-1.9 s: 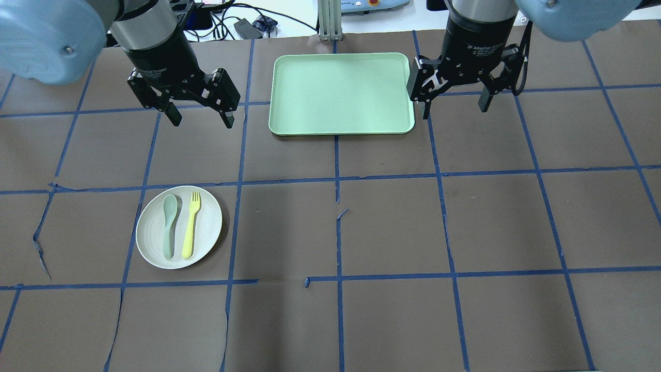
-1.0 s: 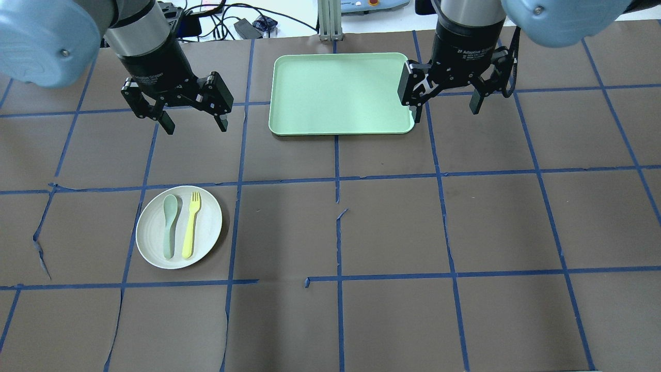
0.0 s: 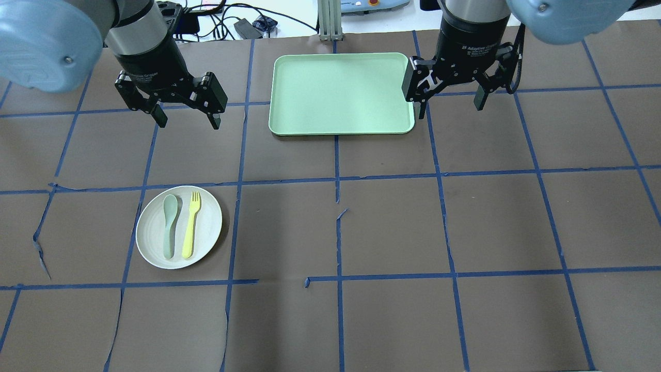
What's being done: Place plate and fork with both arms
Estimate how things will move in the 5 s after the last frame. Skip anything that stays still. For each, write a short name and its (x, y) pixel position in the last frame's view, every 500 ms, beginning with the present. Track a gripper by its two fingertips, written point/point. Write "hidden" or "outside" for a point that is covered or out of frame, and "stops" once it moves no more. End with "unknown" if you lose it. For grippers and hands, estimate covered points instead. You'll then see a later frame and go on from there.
white round plate: (179, 227) (179, 227) (179, 227) (179, 227) (179, 227) (179, 227) (179, 227) (179, 227) (179, 227) (181, 226) (176, 213)
pale green spoon: (169, 225) (169, 225) (169, 225) (169, 225) (169, 225) (169, 225) (169, 225) (169, 225) (170, 225) (170, 223) (172, 210)
robot's left gripper: (168, 125)/(217, 126) (171, 128)/(219, 129) (140, 131)/(188, 129) (96, 160)/(139, 154) (100, 186)/(138, 182) (117, 205)/(152, 203) (127, 222)/(160, 219) (130, 228)/(160, 226) (139, 231)/(158, 230) (146, 228)/(150, 227) (138, 211)/(141, 211)
robot's right gripper: (422, 115)/(475, 107) (420, 117)/(473, 110) (416, 124)/(467, 117) (414, 125)/(465, 118) (414, 129)/(464, 122) (413, 129)/(463, 123) stops

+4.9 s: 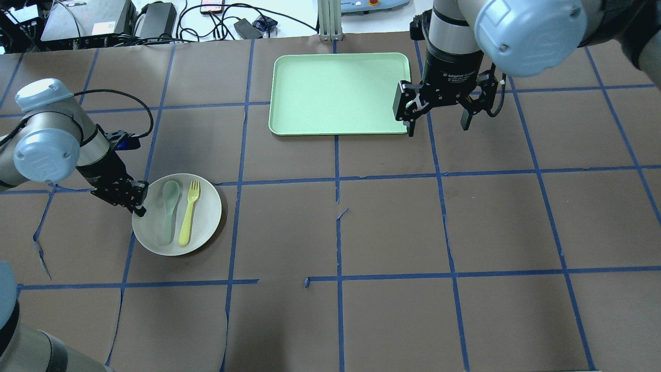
white round plate: (177, 215) (174, 205) (183, 191) (202, 168) (245, 127) (285, 98) (314, 82) (327, 85) (336, 89) (339, 92) (341, 94)
yellow plastic fork: (189, 214) (191, 205) (201, 190) (220, 166) (261, 124) (299, 95) (325, 80) (338, 84) (347, 89) stops
pale green spoon: (169, 212) (182, 203) (194, 190) (212, 170) (251, 132) (291, 104) (317, 89) (329, 92) (338, 97) (342, 99) (344, 99)
robot's left gripper: (140, 215)/(143, 215) (135, 203)/(136, 203) (143, 197)/(145, 197) (160, 175)/(161, 175) (212, 142)/(213, 141) (254, 111)/(256, 110) (281, 95)/(282, 94) (293, 95)/(295, 95) (302, 99)/(304, 98) (299, 100)/(310, 97) (254, 92)/(285, 84)
robot's right gripper: (412, 132)/(461, 127) (412, 130)/(462, 124) (412, 129)/(462, 124) (416, 129)/(466, 123) (419, 129)/(468, 122) (420, 128)/(470, 121) (417, 129)/(467, 123) (417, 131)/(466, 125) (417, 131)/(466, 124) (416, 129)/(466, 122) (411, 114)/(459, 107)

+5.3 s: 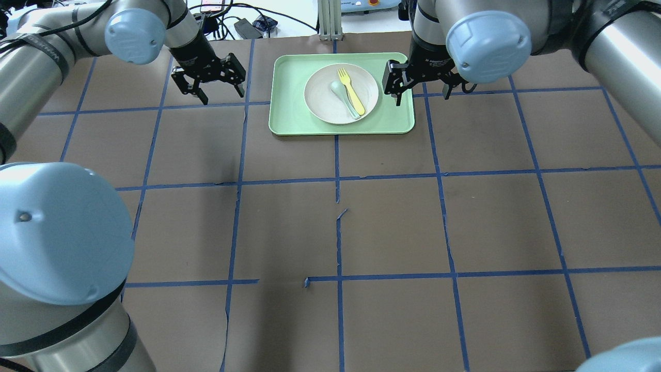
robot's left gripper: (210, 103)/(243, 96) (186, 115)/(220, 113) (187, 121)/(220, 120) (161, 122)/(196, 121) (133, 124)/(171, 126) (130, 123)/(169, 125) (130, 124)/(169, 126) (133, 125)/(171, 127) (131, 122)/(169, 124) stops
robot's right gripper: (400, 102)/(443, 97) (388, 90)/(427, 84) (372, 86)/(399, 81) (361, 85)/(379, 82) (352, 87)/(367, 84) (350, 86)/(362, 84) (350, 92)/(363, 90) (350, 96)/(362, 93) (350, 99)/(363, 96) stops

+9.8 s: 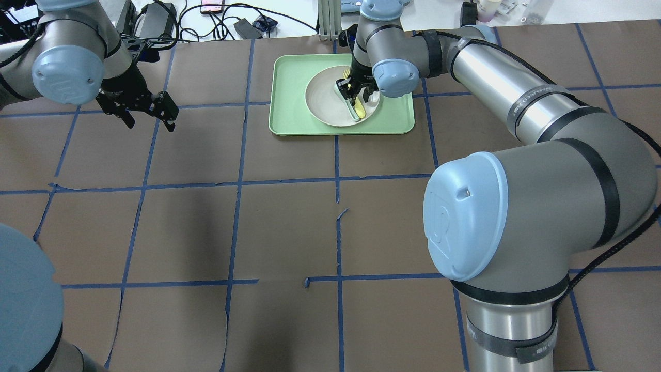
yellow plastic fork: (355, 94) (357, 92) (359, 88) (382, 76) (387, 84) (389, 95) (393, 100) stops
robot's left gripper: (134, 126)/(172, 129) (135, 127)/(172, 130) (135, 127)/(172, 130) (135, 127)/(172, 130) (135, 129)/(173, 132) (135, 130)/(173, 133) (138, 134)/(175, 137) (135, 130)/(173, 134) (115, 124)/(159, 128) (134, 127)/(182, 122) (141, 117)/(191, 111)
robot's right gripper: (353, 101)/(365, 98) (357, 104)/(361, 103) (359, 99)/(362, 98) (381, 85)/(384, 85) (384, 95)/(387, 95) (387, 104)/(389, 104) (384, 105)/(403, 107) (399, 95)/(433, 96) (427, 87)/(468, 84) (436, 96)/(483, 92) (445, 99)/(493, 94)

